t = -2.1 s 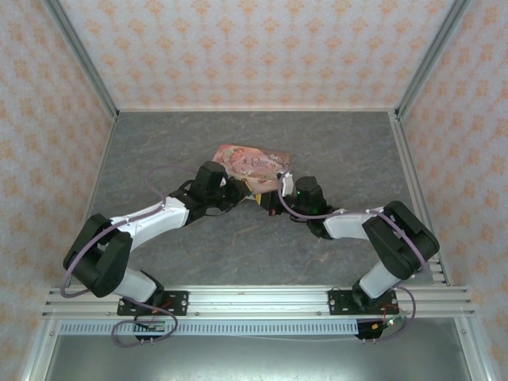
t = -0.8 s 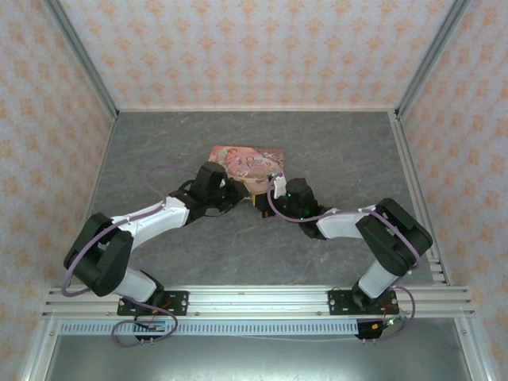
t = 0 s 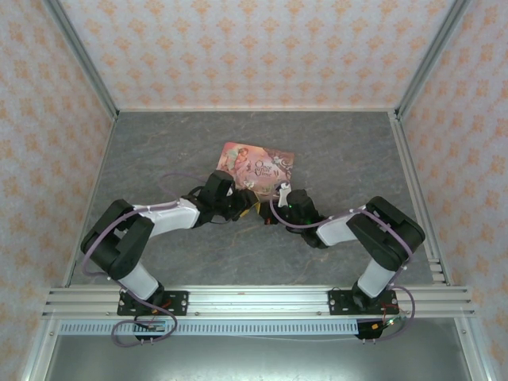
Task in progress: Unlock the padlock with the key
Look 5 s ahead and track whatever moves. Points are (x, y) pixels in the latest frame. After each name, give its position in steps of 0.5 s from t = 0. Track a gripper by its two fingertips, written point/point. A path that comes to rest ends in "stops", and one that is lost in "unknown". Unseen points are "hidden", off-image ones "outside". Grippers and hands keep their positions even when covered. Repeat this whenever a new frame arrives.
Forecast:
robot's left gripper: (249, 209)/(257, 201) (236, 212)/(246, 200) (240, 207)/(245, 197) (240, 209)/(245, 199) (243, 205)/(246, 198) (244, 201)/(245, 198) (245, 200)/(246, 198) (243, 201)/(243, 200) stops
robot's right gripper: (259, 205)/(259, 205) (258, 204)/(258, 204) (254, 207)/(254, 207) (252, 205)/(252, 205) (250, 205)/(250, 205) (249, 204)/(250, 204) (251, 205)/(258, 207) (263, 201)/(274, 197) (259, 218)/(268, 205) (258, 218)/(263, 205) (250, 211)/(254, 202)

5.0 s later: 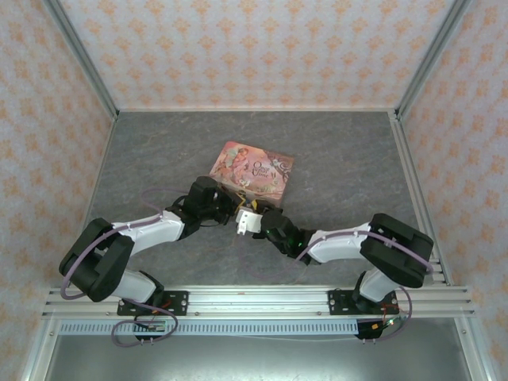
small blue padlock: (246, 202) (246, 202) (245, 201) (245, 201) hidden hidden (247, 204) (246, 206) (243, 209) (243, 212) (235, 209)
small silver key: (250, 206) (250, 206) hidden hidden hidden hidden hidden (248, 211) (245, 215) (245, 218) (232, 213)
robot's left gripper: (243, 201)/(243, 201) (243, 201)/(243, 201) (243, 202)/(243, 202) (243, 202)/(244, 202) (243, 201)/(244, 201) (242, 204)/(244, 201) (235, 206)/(242, 195) (213, 205)/(225, 193) (209, 205)/(222, 193) (199, 196)/(215, 183) (195, 182)/(214, 172)
robot's right gripper: (250, 211)/(254, 202) (250, 210)/(254, 203) (248, 207)/(250, 203) (249, 204)/(249, 204) (249, 204)/(249, 204) (248, 206)/(249, 206) (251, 209)/(251, 208) (250, 213)/(250, 213) (244, 214)/(244, 214) (250, 214)/(255, 217) (259, 205)/(273, 211)

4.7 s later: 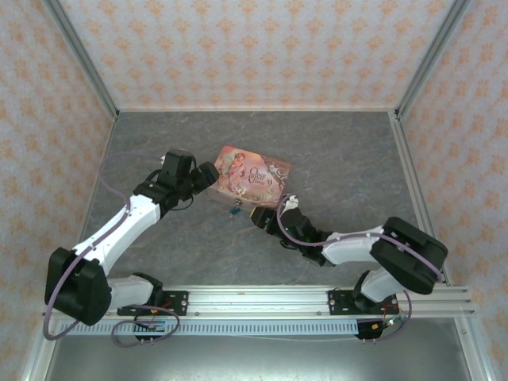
small blue padlock: (235, 210) (236, 208) (242, 205) (249, 206) (253, 209) stops
small silver key: (232, 215) (233, 212) (239, 209) (247, 210) (250, 214) stops
robot's left gripper: (195, 185)/(213, 173) (199, 180)/(218, 171) (206, 185)/(223, 177) (207, 202)/(223, 191) (209, 208)/(224, 196) stops
robot's right gripper: (254, 210)/(266, 215) (256, 208)/(269, 213) (263, 195)/(275, 201) (270, 180)/(281, 186) (274, 190)/(284, 191) (261, 202)/(271, 202) (252, 200)/(261, 200) (251, 201)/(259, 201) (250, 202)/(256, 202) (252, 204)/(256, 204) (254, 205)/(257, 205)

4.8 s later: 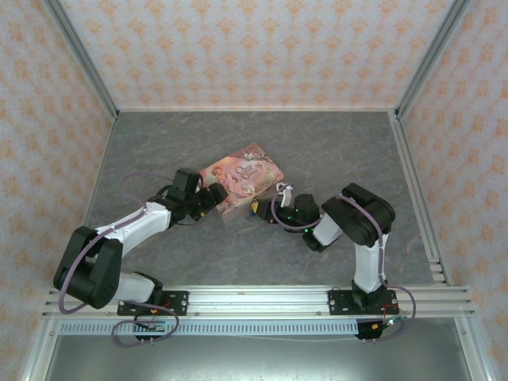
small blue padlock: (252, 210) (254, 210) (255, 210) (255, 209) (256, 206) (258, 202) (266, 196) (280, 199) (294, 217) (297, 235) (293, 238)
small silver key: (249, 217) (250, 217) (251, 217) (252, 215) (252, 213) (254, 208) (262, 201) (277, 205) (291, 224) (294, 243) (290, 245)
robot's left gripper: (208, 208)/(224, 196) (208, 208)/(224, 195) (208, 208)/(224, 195) (208, 207)/(224, 195) (208, 207)/(224, 195) (207, 207)/(223, 195) (199, 210)/(218, 195) (183, 198)/(206, 186) (181, 188)/(207, 183) stops
robot's right gripper: (253, 205)/(257, 205) (255, 206)/(257, 206) (258, 205)/(258, 205) (260, 203)/(260, 203) (261, 201)/(261, 201) (263, 196)/(263, 196) (271, 192)/(271, 192) (287, 187)/(287, 187) (299, 210)/(299, 210) (301, 233)/(301, 233) (294, 233)/(295, 233)

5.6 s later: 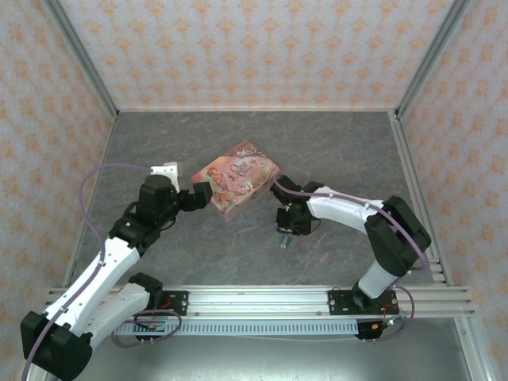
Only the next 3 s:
robot's left gripper: (179, 187)/(207, 184) (167, 183)/(196, 178) (139, 181)/(171, 174) (132, 188)/(162, 178) (142, 186)/(171, 179) (147, 180)/(175, 175) (151, 178)/(179, 174)
robot's right gripper: (285, 231)/(289, 232) (285, 208)/(300, 209) (320, 183)/(347, 186) (343, 185)/(372, 191) (343, 182)/(371, 188) (338, 181)/(365, 185) (344, 172)/(370, 178)

